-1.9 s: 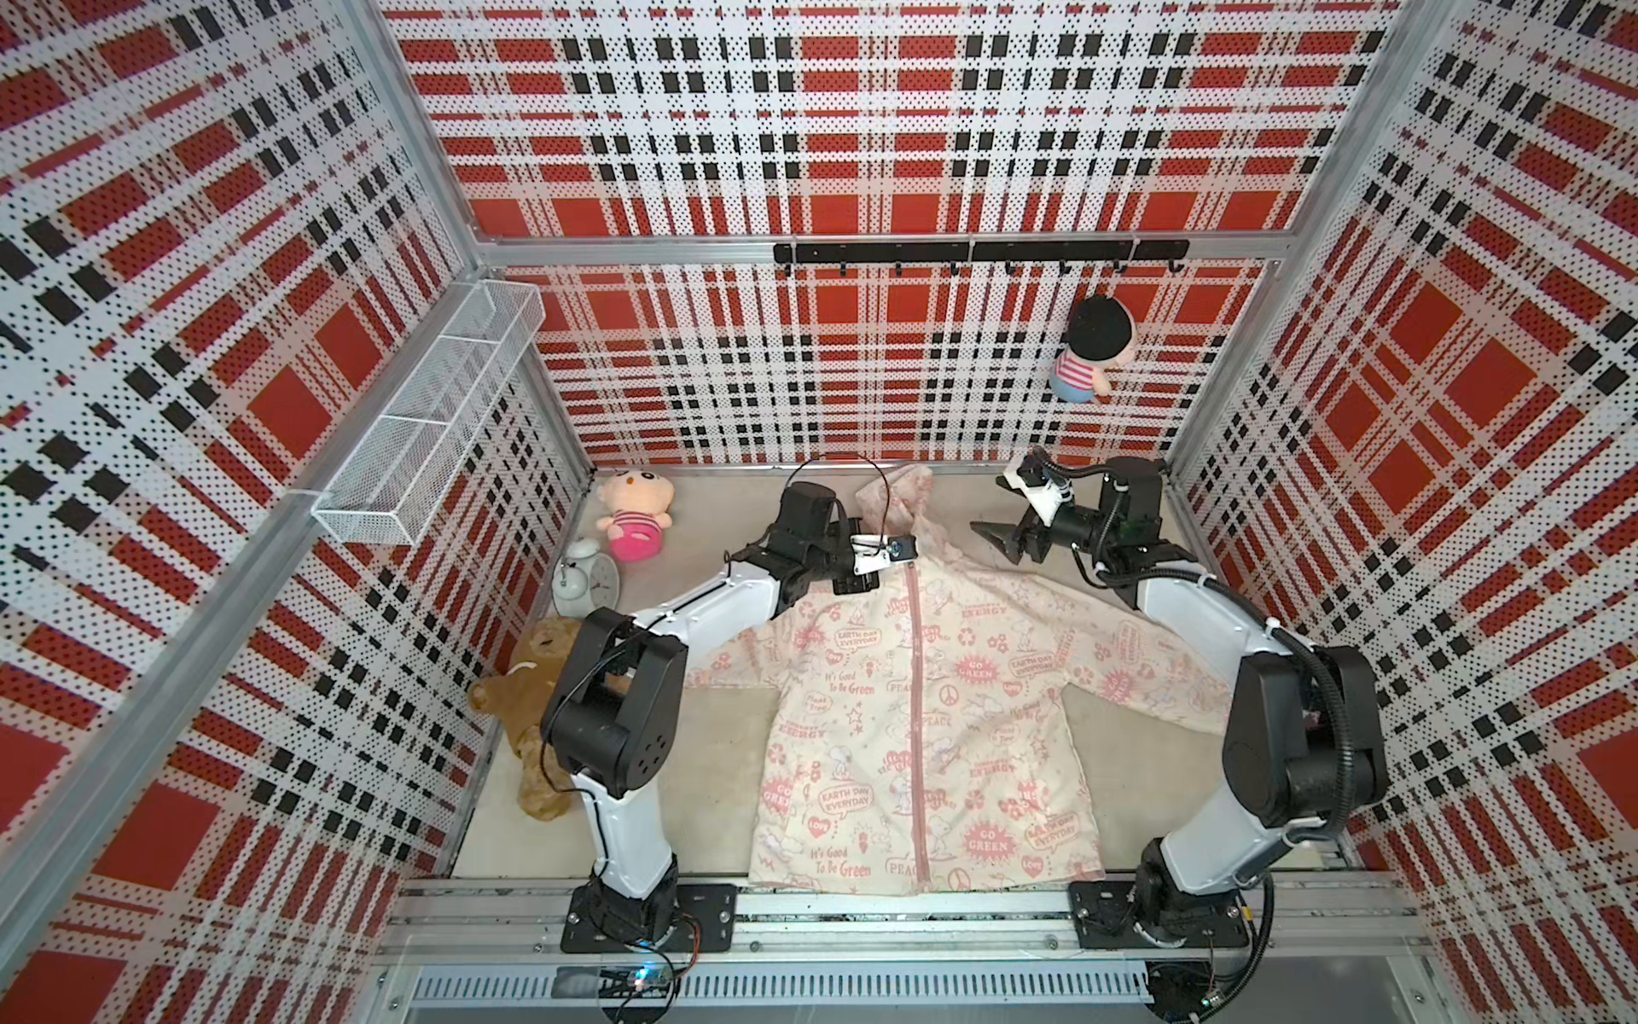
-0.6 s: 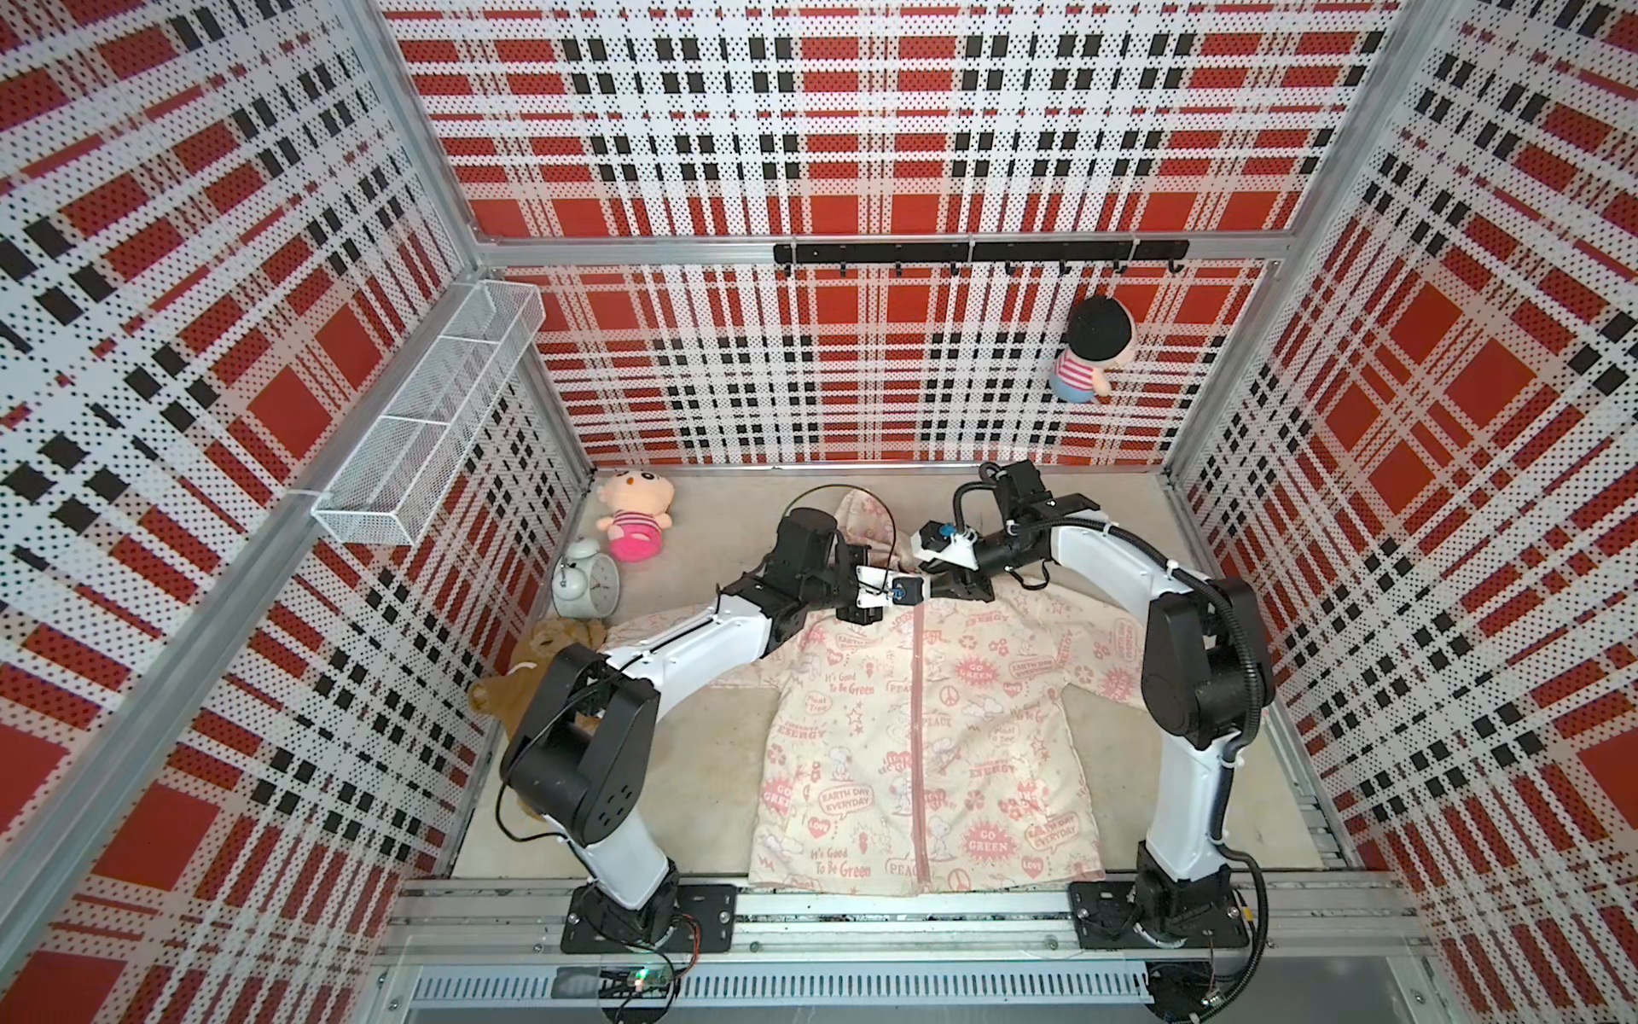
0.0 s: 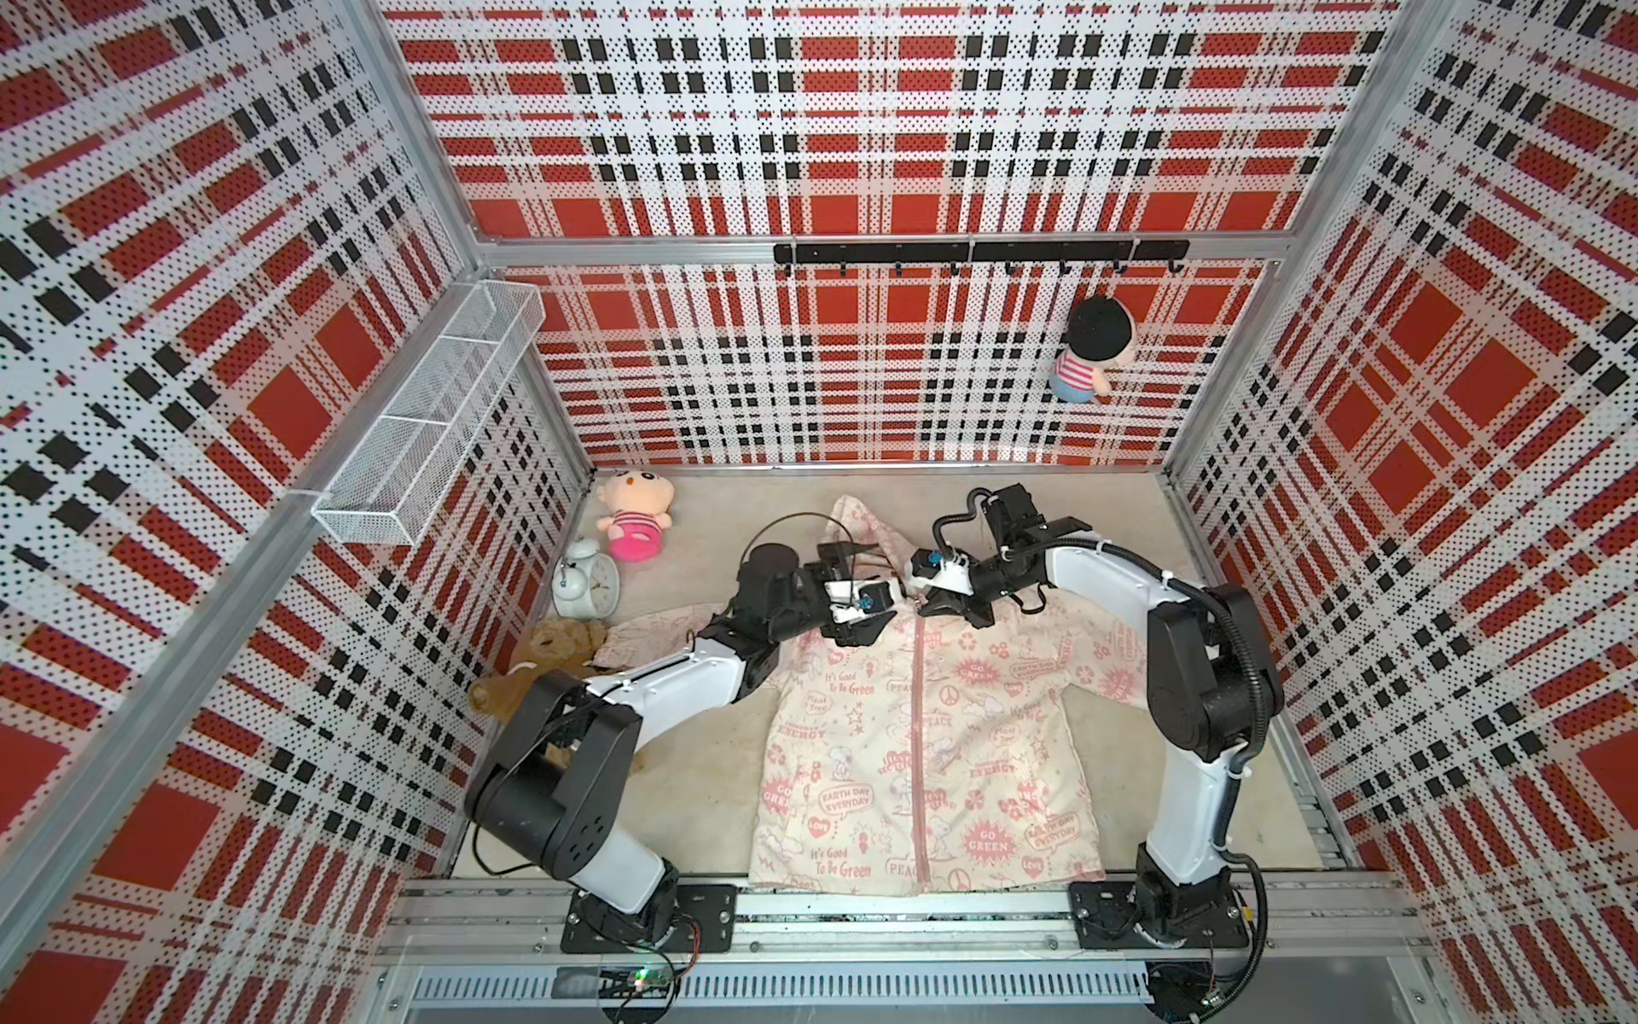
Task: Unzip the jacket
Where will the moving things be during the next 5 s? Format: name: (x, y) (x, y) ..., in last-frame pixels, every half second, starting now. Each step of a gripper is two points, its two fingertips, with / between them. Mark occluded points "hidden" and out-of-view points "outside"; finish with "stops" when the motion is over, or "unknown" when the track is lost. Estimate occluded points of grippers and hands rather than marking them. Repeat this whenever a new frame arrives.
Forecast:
robot's left gripper: (877, 548)/(893, 611) (862, 533)/(871, 561) (906, 577)/(904, 617) (909, 569)/(909, 615) (915, 573)/(915, 606) (922, 580)/(922, 583) stops
robot's right gripper: (921, 611)/(921, 609) (925, 595)/(925, 593) (926, 592)/(926, 590) (925, 592)/(925, 589) (925, 592)/(925, 590) (926, 587)/(926, 585) (930, 583)/(942, 544) (912, 595)/(937, 573) (921, 600)/(944, 586) (899, 594)/(921, 577) (906, 589)/(915, 582)

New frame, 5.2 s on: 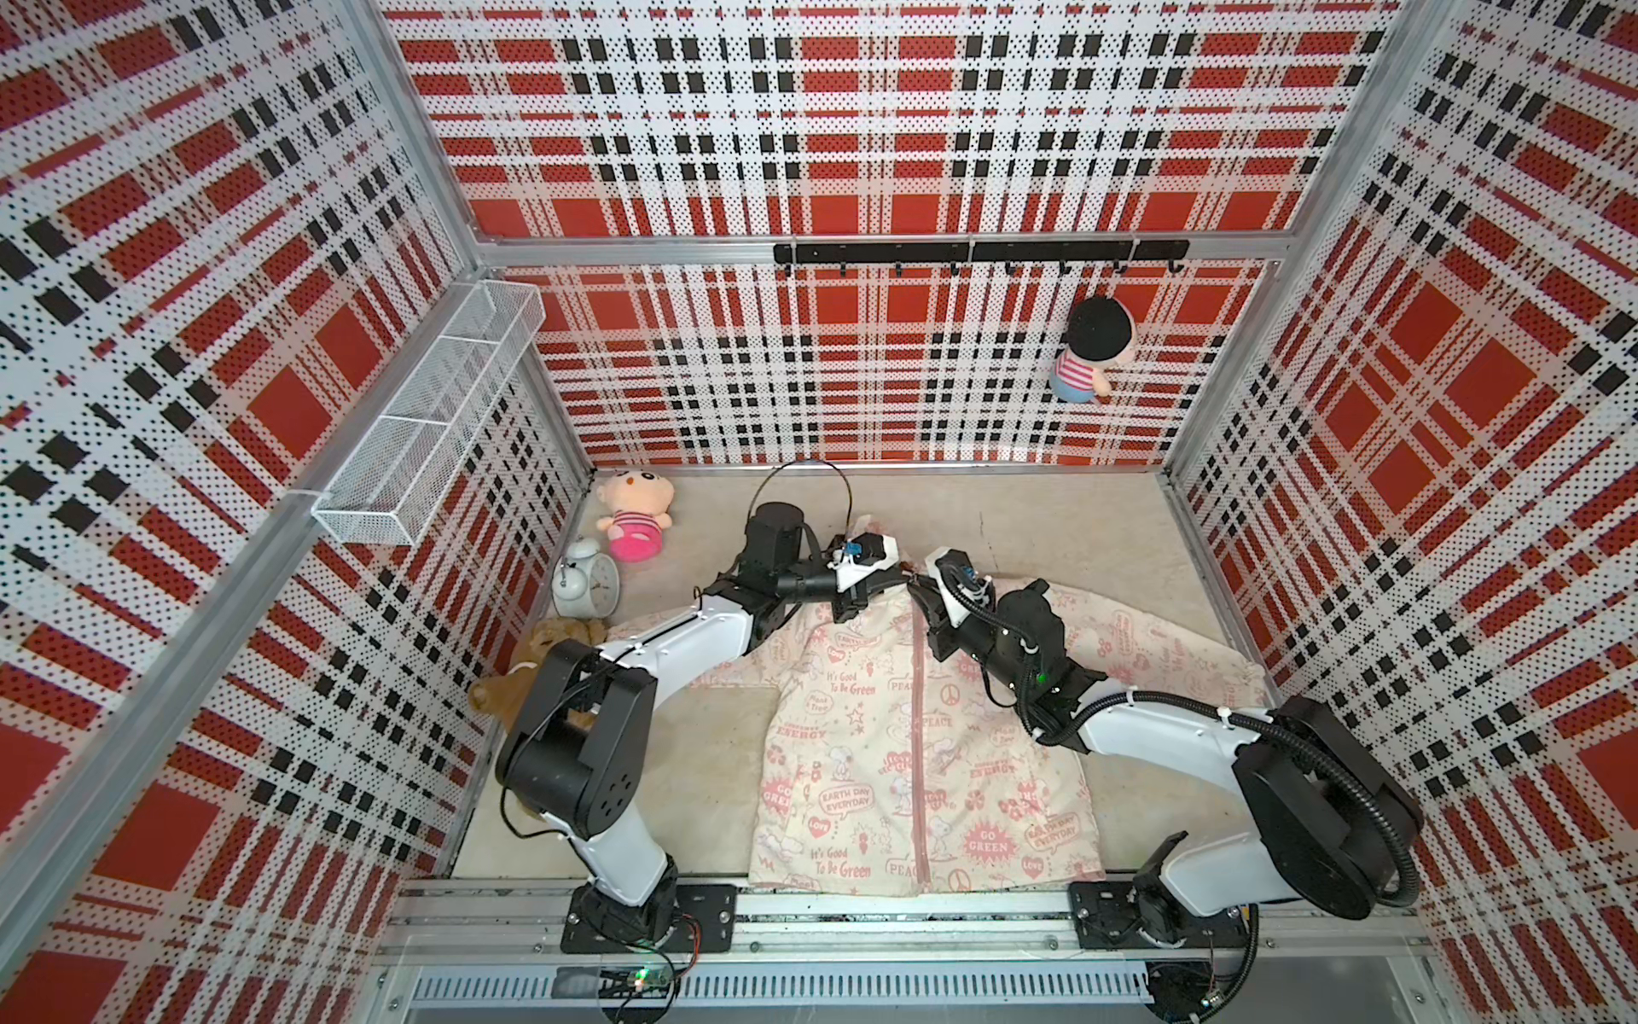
robot's left gripper: (909, 578)/(910, 580) (908, 575)/(909, 578) (905, 576)/(906, 578) (893, 557)/(893, 559) (903, 561)/(904, 564) (916, 568)/(916, 570) (908, 575)/(908, 578) (903, 579)/(903, 582) (896, 583)/(896, 585) (895, 576)/(895, 578) (869, 500)/(871, 502)
robot's right gripper: (907, 587)/(914, 582) (907, 584)/(913, 580) (909, 586)/(914, 582) (921, 610)/(922, 609) (916, 596)/(932, 583) (909, 577)/(925, 565) (913, 579)/(919, 574) (910, 586)/(915, 582) (907, 594)/(912, 590) (914, 611)/(919, 607) (929, 655)/(933, 652)

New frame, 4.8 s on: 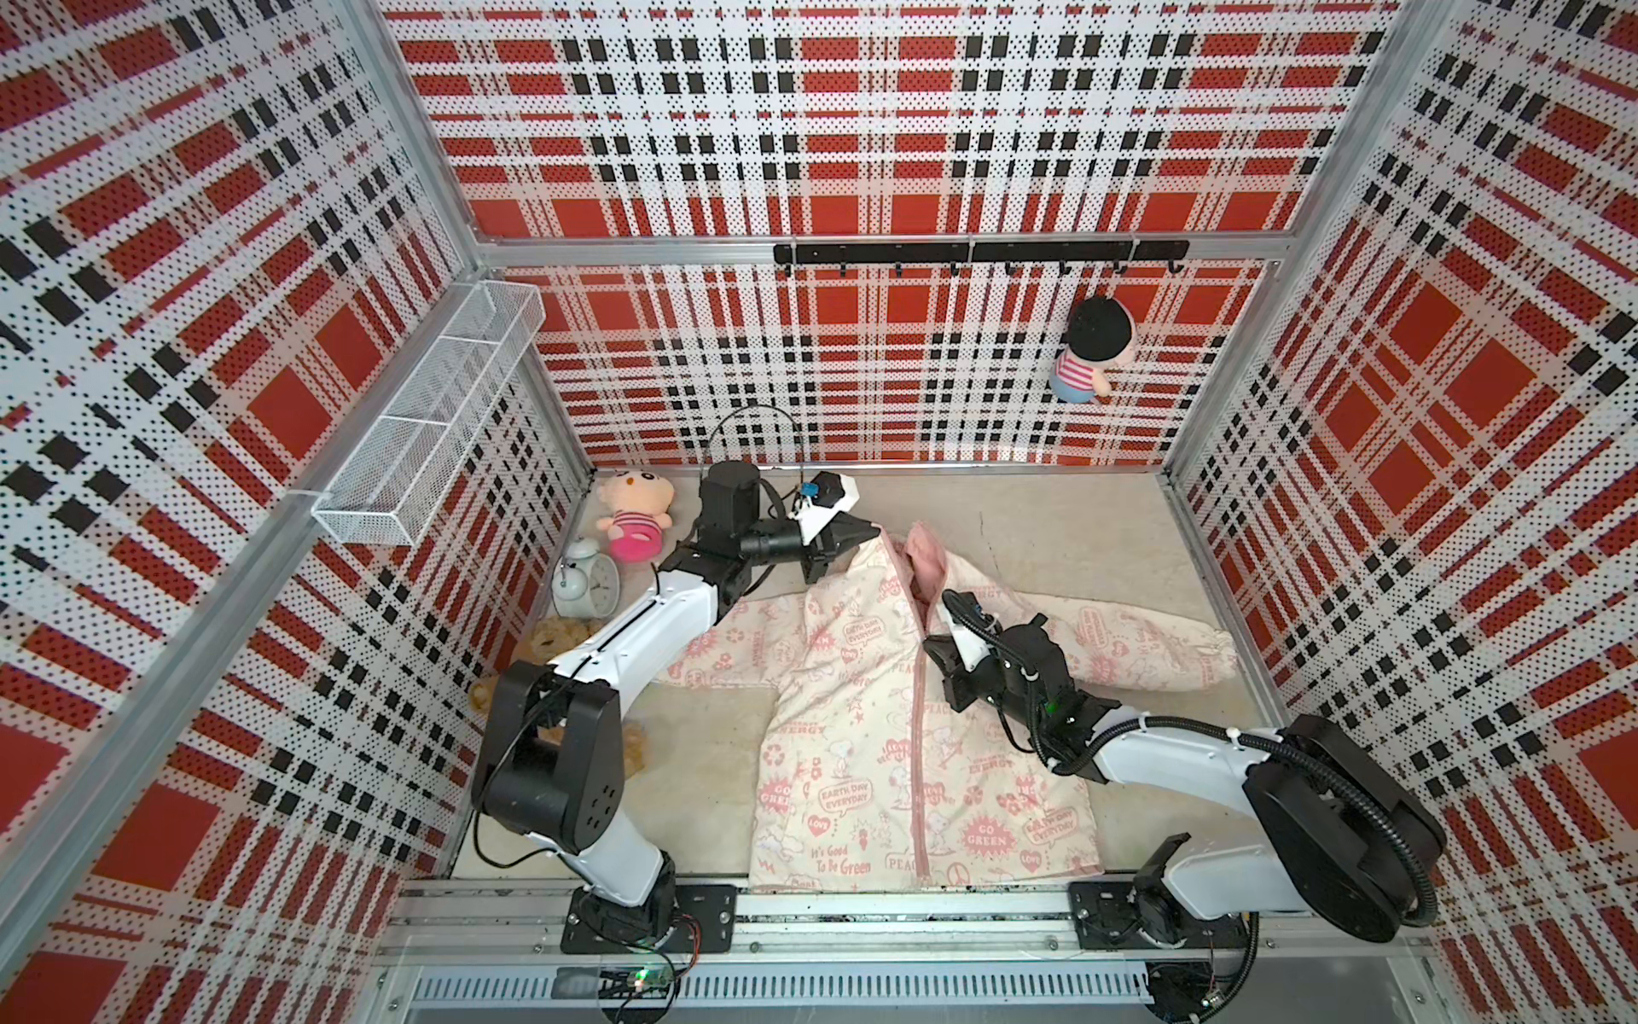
cream jacket with pink print: (919, 701) (923, 660) (916, 647) stops
robot's left gripper: (876, 529)/(877, 531) (853, 459)/(854, 461) (836, 430)/(838, 431) (806, 421)/(810, 423) (718, 433)/(785, 453) (780, 507)/(844, 554) (870, 640)/(908, 690) (893, 669)/(913, 716) (912, 687)/(928, 726) (913, 699)/(920, 712) (921, 681)/(922, 683)
robot's right gripper: (928, 644)/(932, 641) (926, 689)/(927, 688) (915, 754)/(916, 754) (929, 794)/(931, 794) (936, 777)/(938, 776) (913, 747)/(939, 734) (990, 694)/(1021, 700) (981, 724)/(1009, 729) stops

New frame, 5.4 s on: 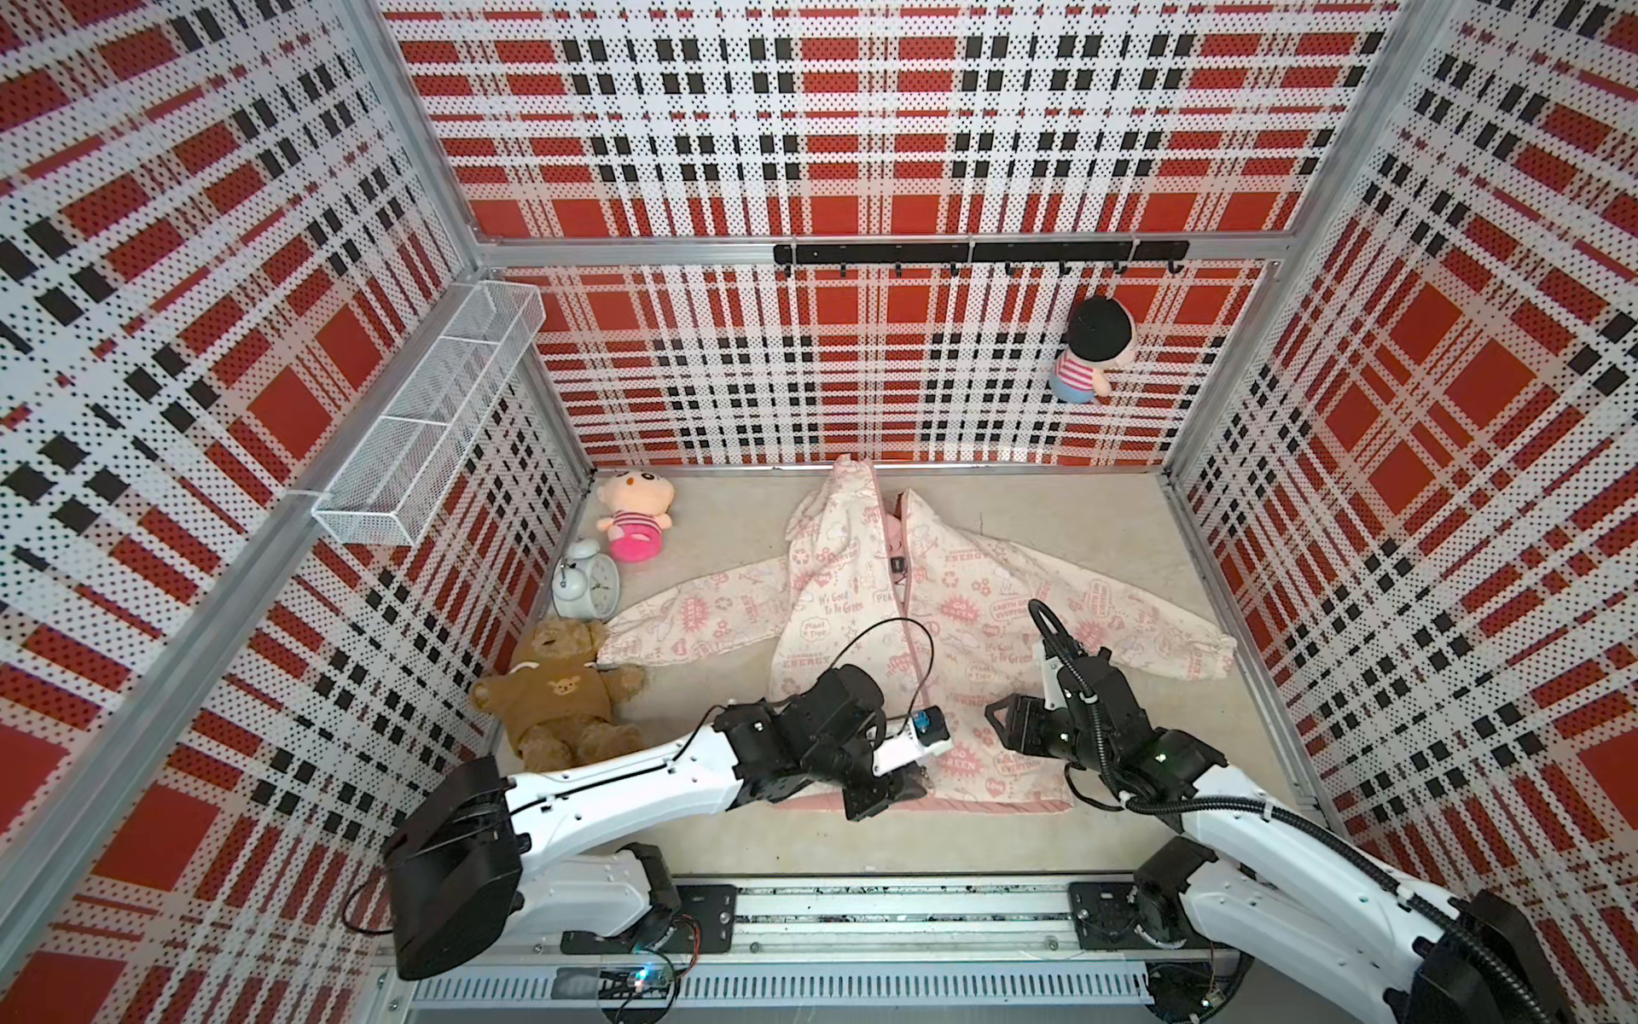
cream jacket with pink print: (916, 645) (916, 645) (916, 645) (913, 668) (913, 688) (914, 691) (914, 691) (914, 691) (916, 684) (912, 659) (911, 659)
robot's left gripper: (917, 769)/(923, 791) (785, 589)/(850, 621) (762, 616)/(809, 608) (805, 676)/(807, 676) (762, 620)/(815, 600) (765, 475)/(807, 452) (838, 515)/(866, 501) (837, 521)/(846, 519) (879, 449)/(880, 449) (923, 351)/(925, 351) (885, 379)/(933, 385)
robot's right gripper: (989, 711)/(1017, 715) (982, 624)/(1020, 633) (974, 629)/(1002, 634) (965, 696)/(970, 698) (961, 615)/(985, 622) (957, 514)/(988, 522) (949, 562)/(977, 568) (952, 539)/(979, 544) (970, 518)/(994, 522) (982, 468)/(1026, 467) (988, 478)/(1029, 475)

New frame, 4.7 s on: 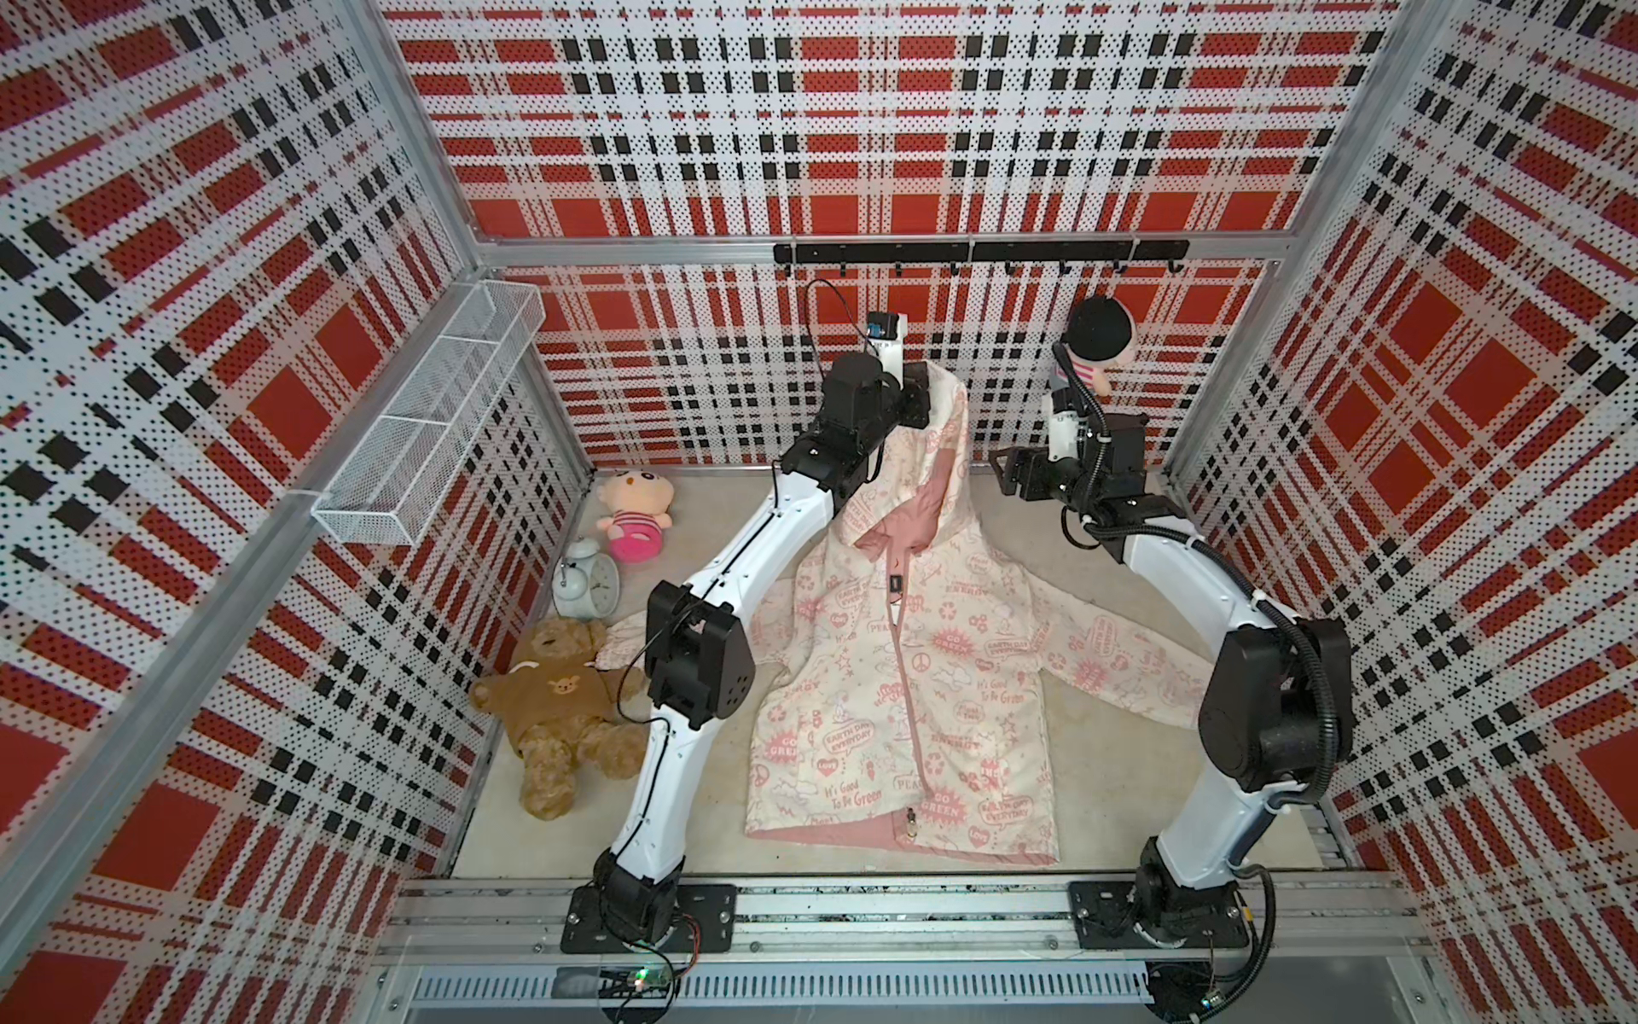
robot's left gripper: (922, 363)/(924, 364) (843, 415)/(898, 414) (787, 501)/(843, 501) (749, 595)/(810, 584) (697, 621)/(751, 596) (698, 629)/(751, 603) (695, 631)/(748, 605) (695, 631)/(748, 605) (696, 630)/(742, 607) (692, 619)/(742, 594) (738, 592)/(768, 581)
robot's right gripper: (990, 456)/(1033, 453) (991, 493)/(1033, 492) (995, 571)/(1036, 574) (920, 635)/(959, 630) (896, 727)/(932, 724) (898, 788)/(929, 787) (901, 796)/(930, 796) (919, 787)/(921, 787) (915, 831)/(918, 830) (924, 782)/(965, 781) (1055, 638)/(1077, 651)

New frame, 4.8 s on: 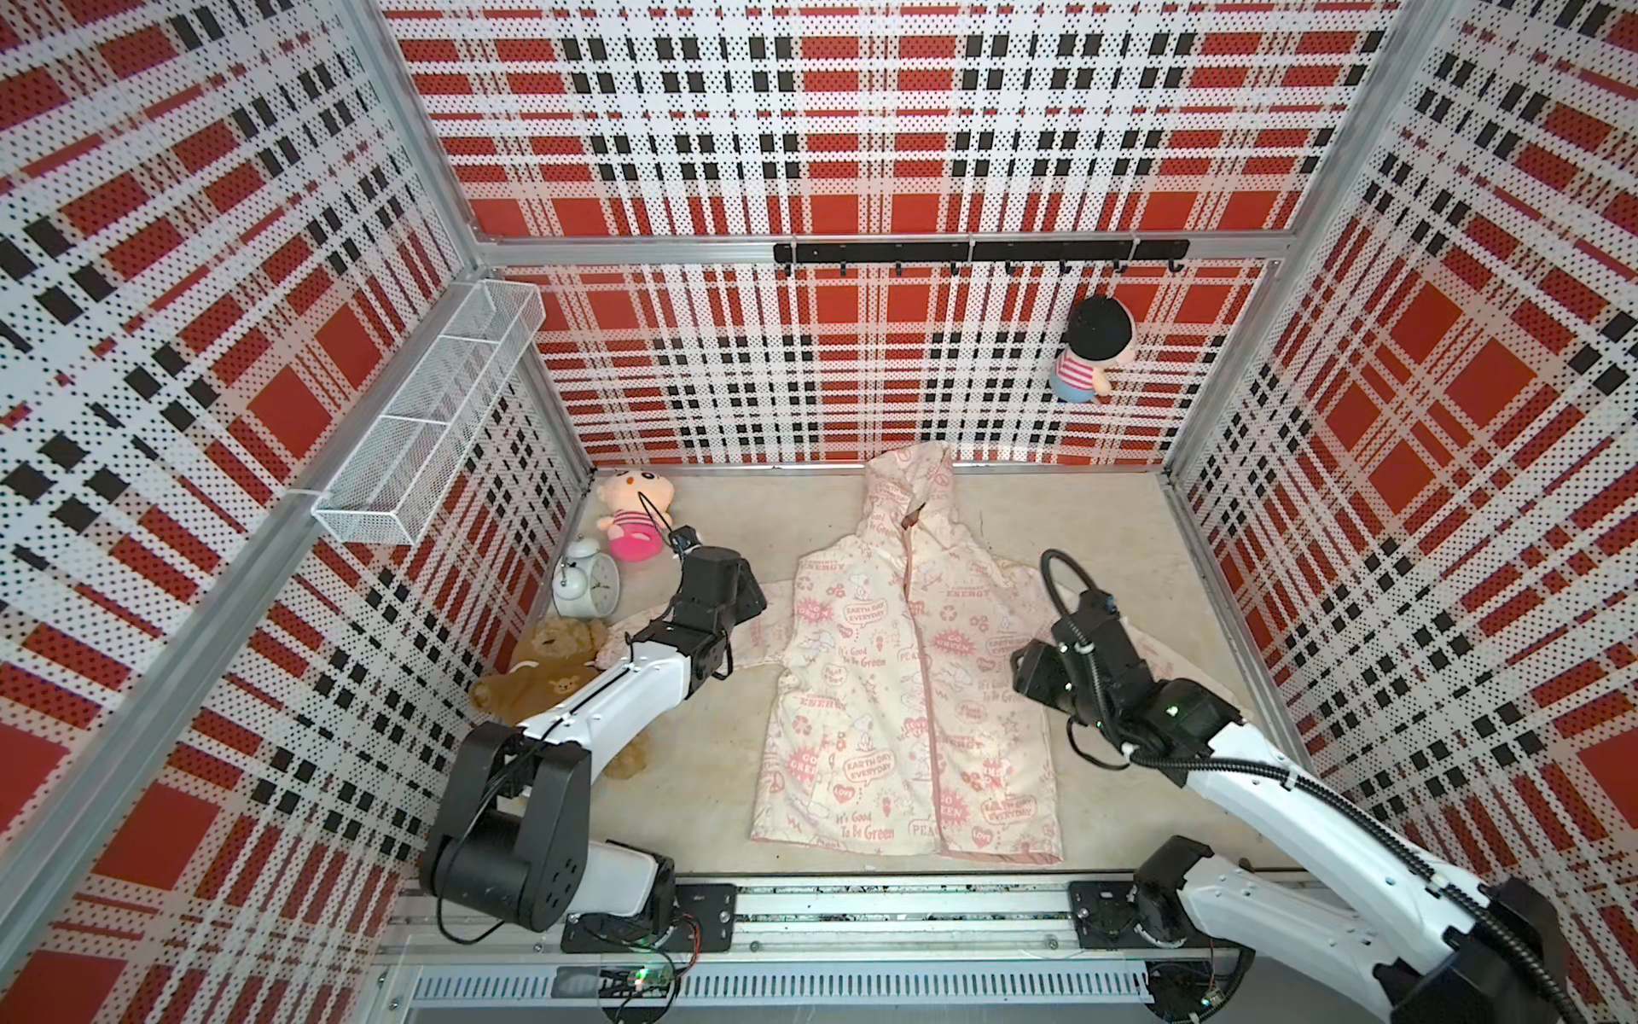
cream jacket with pink print: (916, 668) (916, 668) (916, 668) (916, 668) (922, 666) (940, 659) (955, 653) stops
robot's left gripper: (709, 596)/(749, 578) (745, 599)/(774, 589) (726, 608)/(741, 601) (709, 603)/(746, 586) (714, 603)/(751, 586) (717, 603)/(750, 589) (805, 498)/(862, 492) (840, 542)/(871, 540) (827, 557)/(842, 555) (781, 573)/(812, 568) (885, 432)/(939, 430)
robot's right gripper: (1010, 661)/(1043, 674) (1055, 641)/(1084, 658) (1081, 590)/(1101, 599) (1060, 588)/(1105, 598) (1089, 608)/(1104, 609) (1115, 584)/(1116, 584) (1096, 547)/(1125, 550) (1010, 531)/(1035, 533) (996, 585)/(1018, 588) (1005, 598)/(1027, 602) (1020, 544)/(1047, 549)

